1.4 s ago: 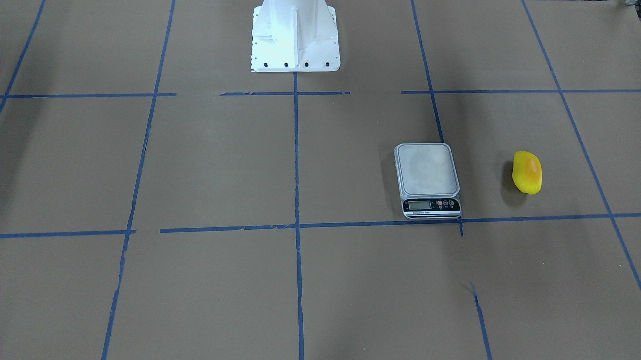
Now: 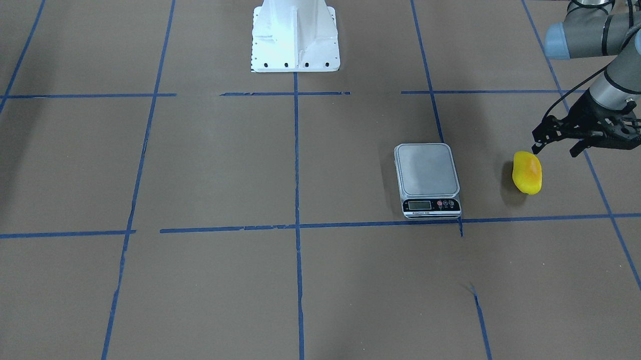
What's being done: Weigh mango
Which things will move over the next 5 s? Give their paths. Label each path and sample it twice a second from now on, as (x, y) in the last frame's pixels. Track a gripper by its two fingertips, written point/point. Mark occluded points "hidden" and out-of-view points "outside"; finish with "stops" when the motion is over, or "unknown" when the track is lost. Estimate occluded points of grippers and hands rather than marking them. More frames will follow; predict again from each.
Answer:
yellow mango: (527, 173) (527, 173) (524, 172) (522, 171) (494, 169) (463, 167) (435, 166) (428, 170) stops
robot's left gripper: (571, 155)/(535, 152) (560, 165)/(526, 162) (538, 173)/(507, 169) (526, 174)/(505, 171) (536, 156)/(513, 154) (507, 146)/(482, 146) (440, 165)/(418, 165) (434, 168)/(412, 168) (448, 162)/(415, 161) (538, 159)/(496, 155) outside/(625, 145)

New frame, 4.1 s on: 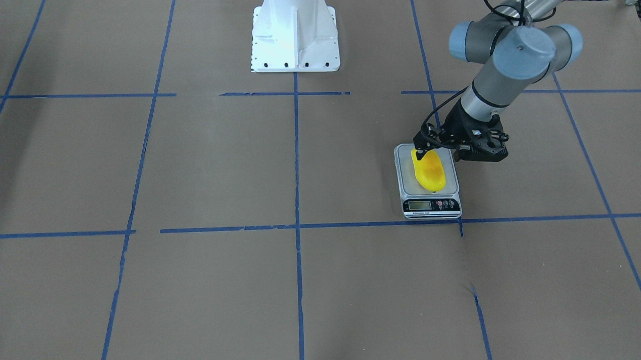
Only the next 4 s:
robot's left gripper: (454, 161)/(420, 159) (561, 159)/(518, 154) outside/(636, 143) outside outside outside outside stops

